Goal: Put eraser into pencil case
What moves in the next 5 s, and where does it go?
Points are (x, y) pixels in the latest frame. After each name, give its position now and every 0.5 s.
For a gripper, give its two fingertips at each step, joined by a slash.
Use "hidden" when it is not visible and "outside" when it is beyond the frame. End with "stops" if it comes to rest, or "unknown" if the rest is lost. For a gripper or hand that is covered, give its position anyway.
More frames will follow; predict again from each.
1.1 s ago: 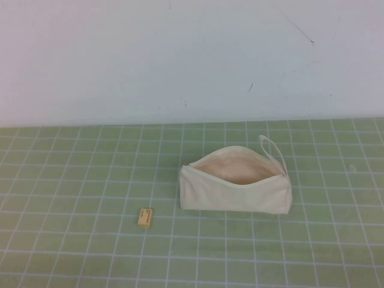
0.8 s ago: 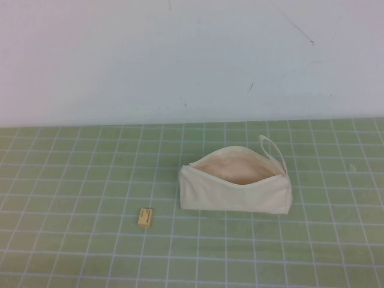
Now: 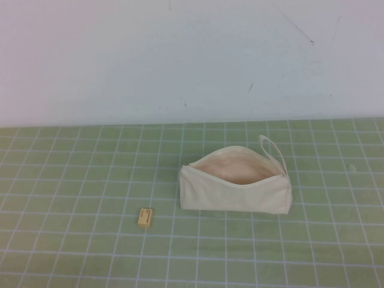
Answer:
small yellow eraser: (145, 218) (145, 218) (145, 218) (145, 218) (145, 218) (145, 218) (145, 218) (144, 215) (163, 176) (194, 125) hidden
robot's left gripper: outside outside outside (46, 212)/(46, 212) (76, 173)/(76, 173) (131, 194)/(131, 194) (139, 214)/(161, 218) (148, 213)/(158, 214) (149, 159)/(160, 160) (227, 123)/(237, 124) (228, 137)/(254, 140)

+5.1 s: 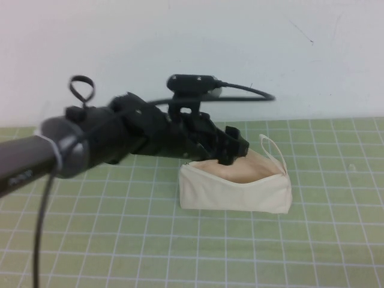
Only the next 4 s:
robot's left gripper: (226, 139)/(252, 142) (181, 116)/(181, 116) (119, 171)/(119, 171) (40, 203)/(40, 203) outside outside stops

